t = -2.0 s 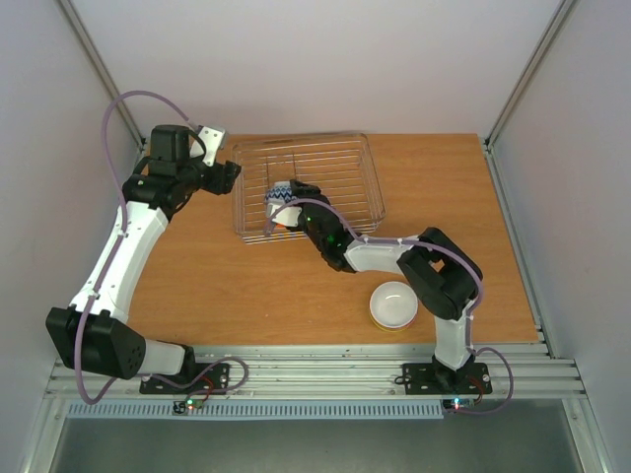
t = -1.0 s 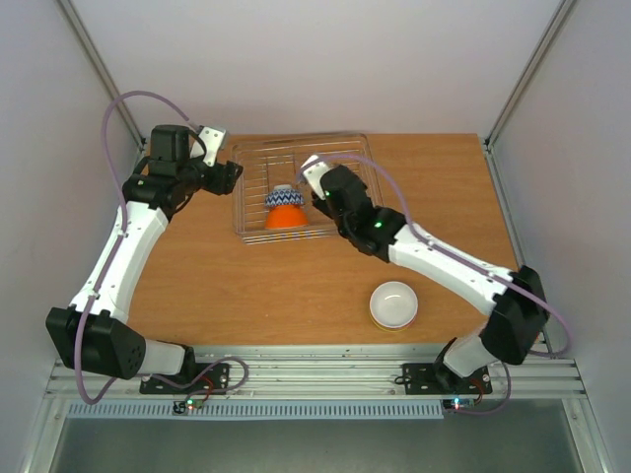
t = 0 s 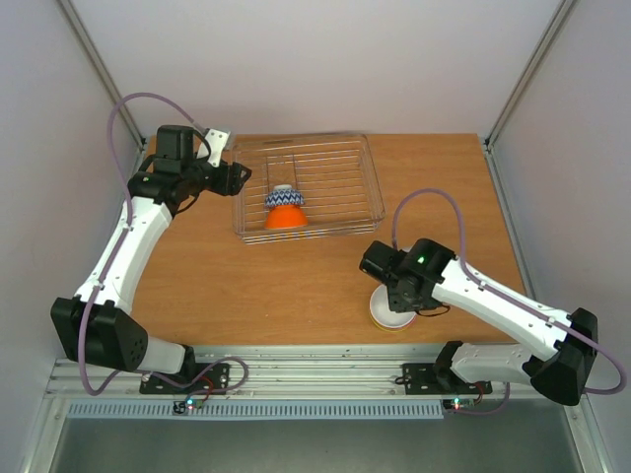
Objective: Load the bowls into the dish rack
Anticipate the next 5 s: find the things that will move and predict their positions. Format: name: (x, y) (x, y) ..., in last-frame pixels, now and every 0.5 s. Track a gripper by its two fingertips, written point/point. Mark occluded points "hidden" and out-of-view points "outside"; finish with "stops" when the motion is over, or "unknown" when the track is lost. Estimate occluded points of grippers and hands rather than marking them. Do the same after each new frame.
white bowl: (393, 305) (393, 305) (394, 304) (395, 296) (392, 240) (367, 177) (336, 148) (351, 153) (347, 164) (350, 167) (347, 170)
robot's right gripper: (393, 297)/(406, 291) (396, 307)/(410, 301) (398, 303)/(408, 300) (407, 292)/(408, 292) (403, 233)/(404, 232) (376, 168)/(376, 167) (337, 138)/(337, 137) (351, 138)/(351, 137) (347, 148)/(347, 148) (350, 152)/(350, 150) (349, 160)/(350, 156)

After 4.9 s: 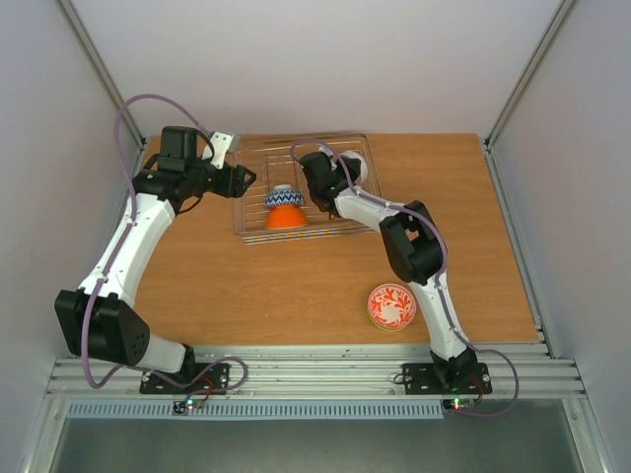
white bowl: (350, 169) (327, 177) (320, 180) hidden hidden hidden hidden (329, 199) stops
red and white patterned bowl: (391, 305) (391, 305) (391, 305) (391, 305) (391, 305) (391, 305) (391, 305) (391, 305) (391, 305) (390, 298) (387, 277)
robot's right gripper: (350, 159)/(351, 156) (335, 170)/(337, 164) (325, 182)/(327, 176) (327, 187)/(329, 176) (328, 191)/(332, 179) (328, 186)/(331, 181) (368, 218)/(377, 212) (395, 293)/(404, 290) (394, 304)/(405, 302) (399, 303)/(402, 302) (403, 291)/(404, 291)

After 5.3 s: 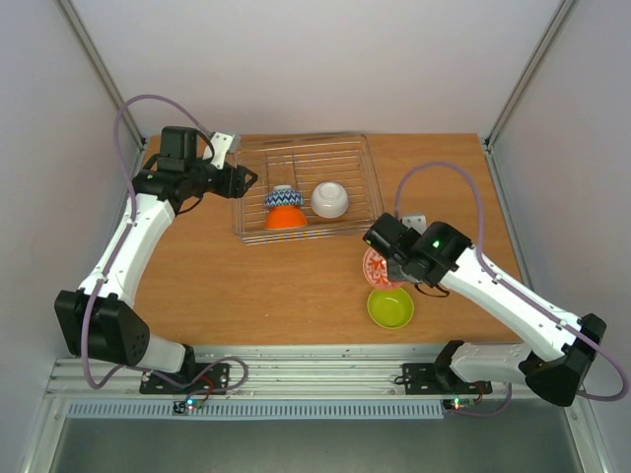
red and white patterned bowl: (385, 266) (339, 193) (303, 149) (290, 141) (284, 153) (280, 160) (280, 168) (280, 176) stops
robot's left gripper: (236, 162)/(257, 170) (231, 160)/(253, 168) (216, 157)/(240, 164) (215, 157)/(240, 165) (215, 158)/(240, 165) (216, 158)/(240, 165) (216, 158)/(241, 165) (217, 158)/(241, 165) (217, 158)/(242, 165) (220, 158)/(244, 166) (222, 159)/(246, 166)
robot's right gripper: (399, 256)/(399, 256) (342, 169)/(342, 169) (305, 137)/(305, 136) (295, 131)/(295, 131) (287, 149)/(287, 148) (282, 155)/(282, 155) (281, 170)/(283, 157) (287, 179)/(289, 162) (291, 177)/(293, 159) (321, 181)/(334, 163) (384, 266)/(402, 260)

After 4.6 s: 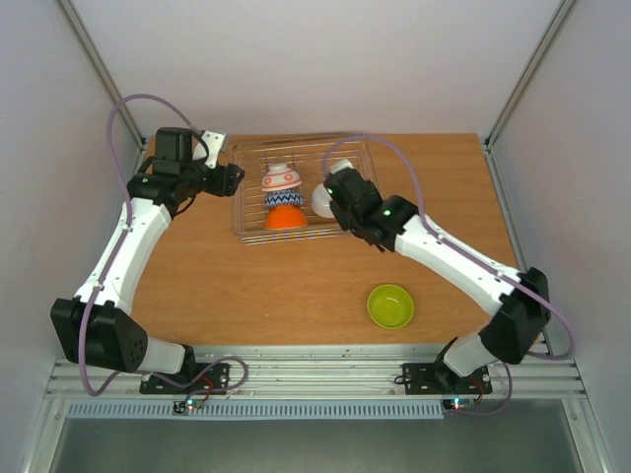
lime green bowl: (390, 306) (390, 306) (390, 306) (389, 306) (372, 253) (332, 172) (302, 149) (286, 142) (291, 141) (310, 145) (327, 148)
robot's right gripper: (338, 198)/(354, 182) (389, 279)/(407, 275) (392, 309)/(408, 308) (396, 308)/(397, 308) (393, 242)/(394, 242) (341, 143)/(342, 142) (304, 126)/(304, 126) (289, 131)/(289, 130) (286, 125)/(286, 125) (314, 132)/(314, 132) (328, 137)/(328, 136)

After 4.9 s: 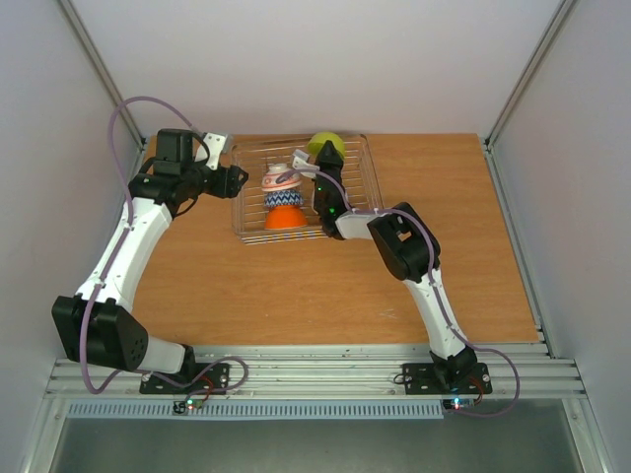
lime green bowl: (326, 148) (332, 149) (337, 151) (340, 154) (341, 158) (341, 163) (341, 162) (341, 161) (340, 161) hidden hidden
robot's right gripper: (327, 137)/(327, 137) (333, 136)/(333, 136) (336, 133)/(336, 133) (339, 136)/(339, 136) (339, 141)/(338, 139) (339, 147)/(338, 143) (328, 155)/(327, 150) (324, 155)/(325, 149) (318, 153)/(320, 147) (319, 176)/(321, 170) (320, 170)/(322, 165)

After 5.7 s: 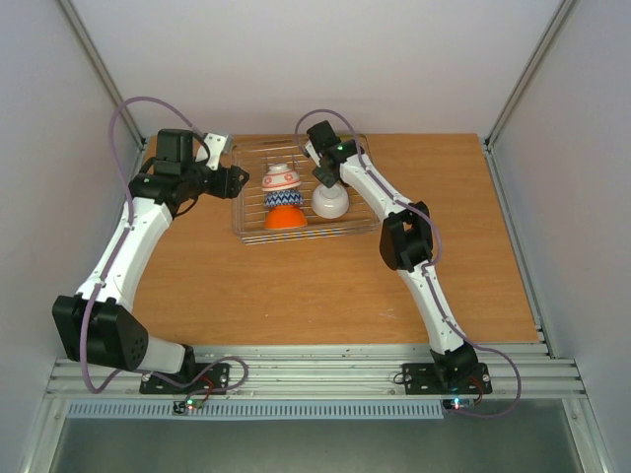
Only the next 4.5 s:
lime green bowl: hidden hidden (341, 151) (327, 145) (317, 141) (317, 141) (316, 142) (317, 155) (319, 170) (320, 178)
robot's right gripper: (325, 160)/(325, 160) (324, 161)/(324, 161) (324, 142)/(324, 142) (330, 139)/(330, 139) (329, 139)/(329, 139) (329, 140)/(329, 140) (330, 119)/(330, 119) (329, 138)/(329, 138) (332, 151)/(332, 151) (332, 159)/(332, 159)

